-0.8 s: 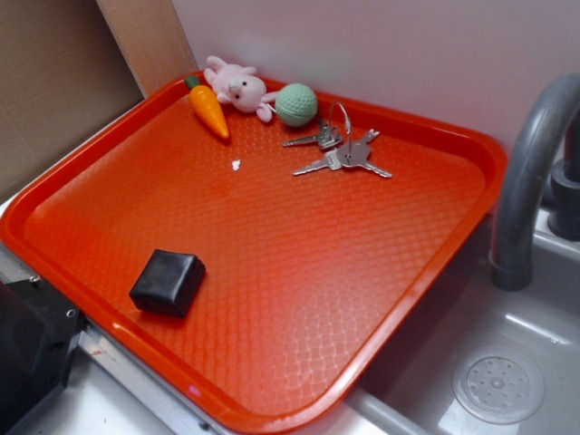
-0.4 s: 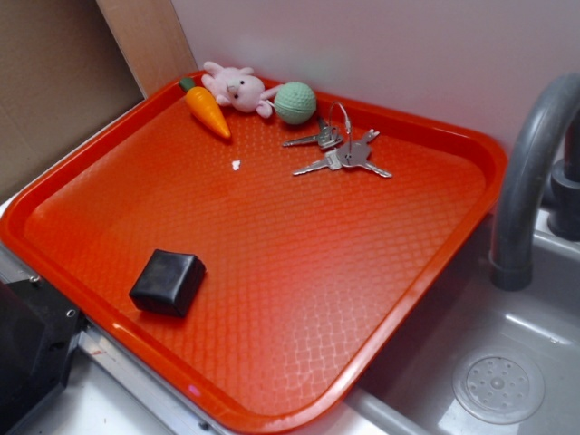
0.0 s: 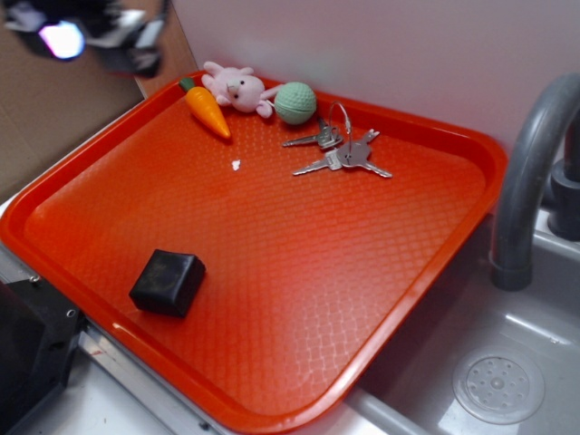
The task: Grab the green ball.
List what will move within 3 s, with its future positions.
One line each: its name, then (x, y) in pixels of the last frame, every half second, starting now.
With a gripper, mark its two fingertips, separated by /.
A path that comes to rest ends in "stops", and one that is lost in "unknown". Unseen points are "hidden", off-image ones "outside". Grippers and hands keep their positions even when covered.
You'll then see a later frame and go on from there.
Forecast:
green ball: (295, 102) (295, 102) (295, 102) (295, 102) (295, 102) (285, 110) (203, 43)
robot's right gripper: (92, 49)/(154, 61) (178, 67)/(239, 71) (205, 75)/(266, 78) (250, 81)/(309, 73) (261, 101)/(307, 90) (274, 106)/(302, 100) (182, 21)/(209, 20)

